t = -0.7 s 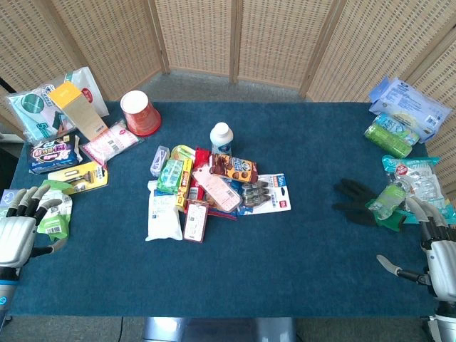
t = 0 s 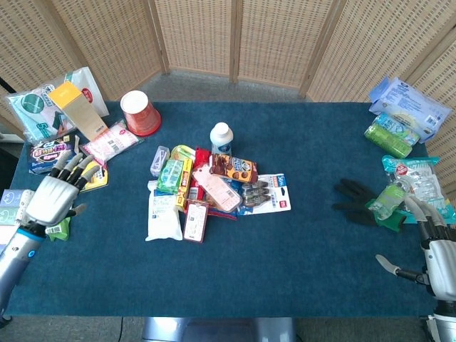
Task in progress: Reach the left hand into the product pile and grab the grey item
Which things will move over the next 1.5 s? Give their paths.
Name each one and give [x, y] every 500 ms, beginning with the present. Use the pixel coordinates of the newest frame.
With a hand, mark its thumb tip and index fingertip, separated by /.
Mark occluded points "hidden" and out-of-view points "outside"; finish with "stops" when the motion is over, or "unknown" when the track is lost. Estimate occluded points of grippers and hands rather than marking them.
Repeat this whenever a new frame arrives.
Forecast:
left robot hand: [86, 206]/[99, 167] [141, 171]/[160, 148] [159, 166]/[175, 143] [162, 168]/[174, 151]
right robot hand: [376, 256]/[405, 198] [380, 250]/[410, 193] [383, 250]/[415, 192] [383, 251]/[416, 193]

